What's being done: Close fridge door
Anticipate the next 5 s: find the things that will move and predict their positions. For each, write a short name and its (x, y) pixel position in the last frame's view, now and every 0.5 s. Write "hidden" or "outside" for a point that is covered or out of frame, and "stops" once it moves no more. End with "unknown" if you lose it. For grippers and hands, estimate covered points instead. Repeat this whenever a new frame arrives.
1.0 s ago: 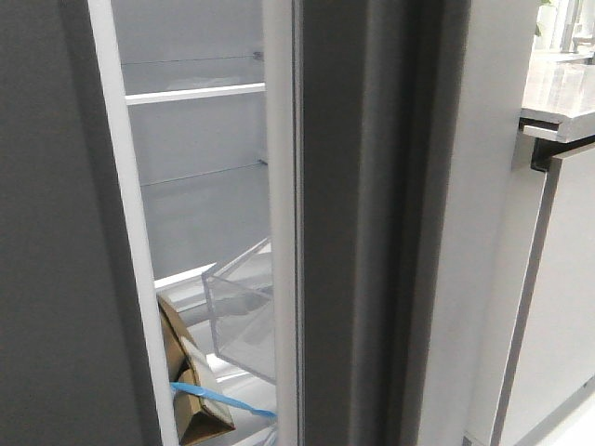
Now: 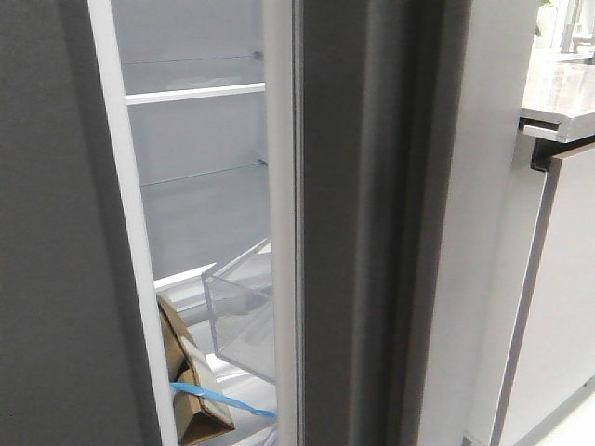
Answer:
gray fridge door: (383, 216) (382, 216) (382, 216) (370, 215) (340, 214) (314, 214) stops

